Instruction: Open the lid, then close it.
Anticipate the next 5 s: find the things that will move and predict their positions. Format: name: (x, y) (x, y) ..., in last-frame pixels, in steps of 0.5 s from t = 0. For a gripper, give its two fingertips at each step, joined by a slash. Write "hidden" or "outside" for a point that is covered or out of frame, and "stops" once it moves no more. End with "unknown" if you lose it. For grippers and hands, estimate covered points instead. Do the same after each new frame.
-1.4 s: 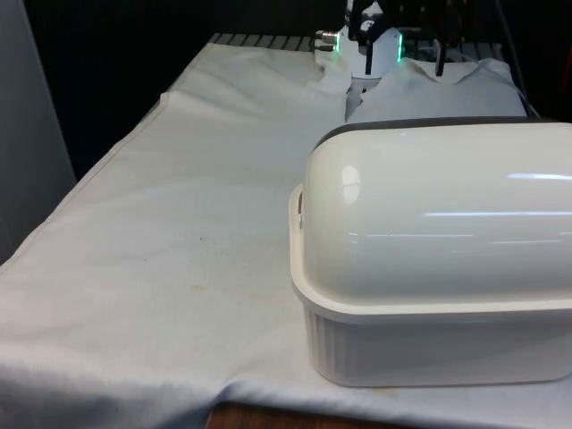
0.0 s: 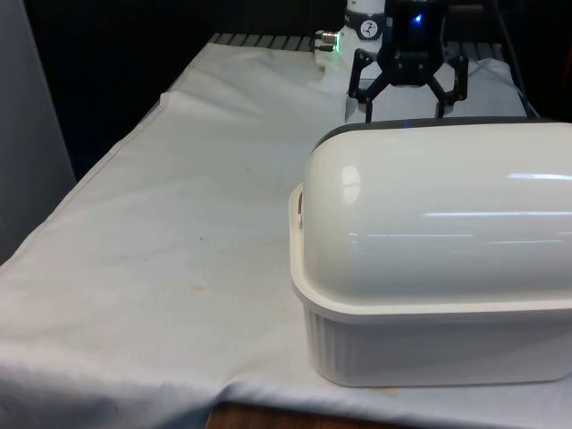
black robot gripper: (367, 128)/(438, 130) (374, 143)/(445, 146) (377, 150)/(448, 153) (379, 154)/(451, 156) (382, 157)/(453, 160) (377, 159)/(449, 162) (393, 164)/(429, 165) (408, 159)/(420, 159) (421, 150)/(428, 150) (429, 147)/(436, 147) (426, 152)/(433, 152)

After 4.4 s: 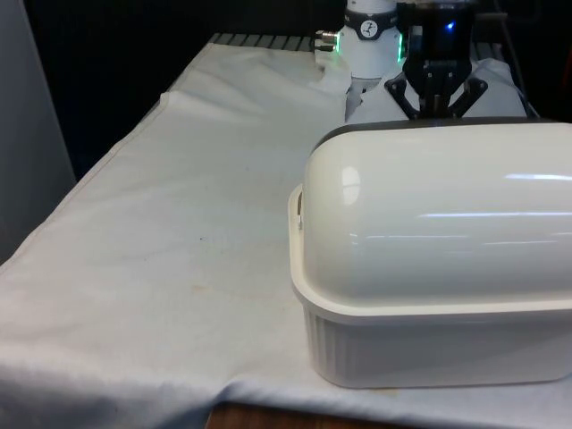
gray lid with copper handle: (435, 164) (435, 164) (435, 164) (435, 164) (435, 164) (435, 164) (436, 164) (438, 161) (439, 158) stops
black robot gripper: (429, 146)/(436, 146) (427, 151)/(434, 151) (423, 154)/(430, 154) (422, 156)/(429, 156) (422, 159)/(429, 159) (423, 160)/(430, 160) (426, 147)/(433, 147) (430, 129)/(437, 129) (434, 116)/(442, 116) (439, 105)/(447, 105) (442, 93)/(451, 93)

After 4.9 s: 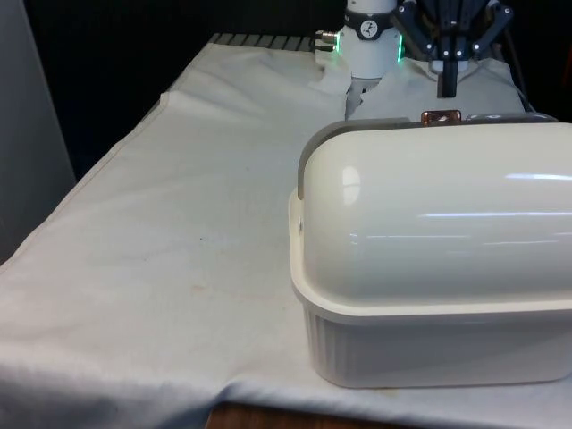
black robot gripper: (442, 97)/(451, 97) (442, 80)/(451, 80) (453, 90)/(463, 90) (458, 114)/(467, 114) (461, 126)/(470, 126) (465, 126)/(475, 126) (471, 123)/(481, 123) (476, 111)/(486, 111) (484, 83)/(495, 83) (493, 46)/(505, 46) outside

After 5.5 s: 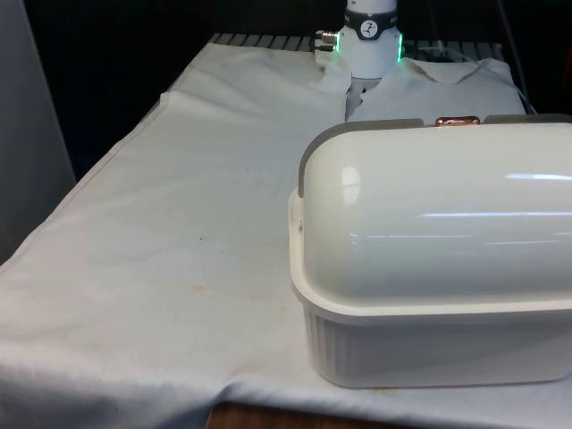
black robot gripper: outside (478, 11)/(495, 11) (467, 11)/(509, 11) outside outside (427, 50)/(525, 53) (410, 85)/(503, 89) (434, 107)/(496, 108) (451, 114)/(493, 115) (468, 120)/(491, 121) (477, 126)/(488, 126)

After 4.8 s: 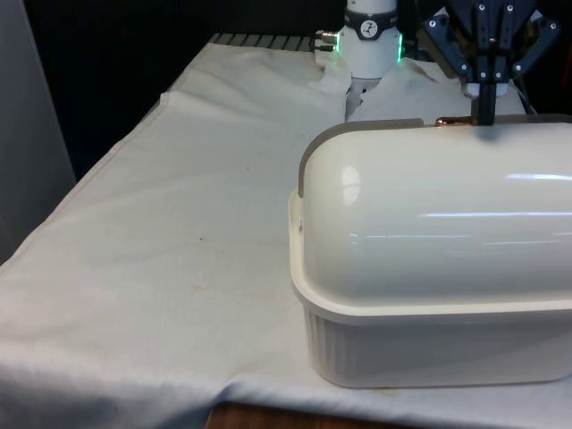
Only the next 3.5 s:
gray lid with copper handle: (450, 156) (449, 156) (447, 154) (442, 155) (438, 159) (435, 164) stops
black robot gripper: (478, 124)/(489, 124) (476, 126)/(486, 126) (471, 120)/(482, 120) (464, 115)/(474, 115) (455, 117)/(464, 117) (448, 122)/(457, 122) (443, 117)/(451, 118) (438, 105)/(445, 105)

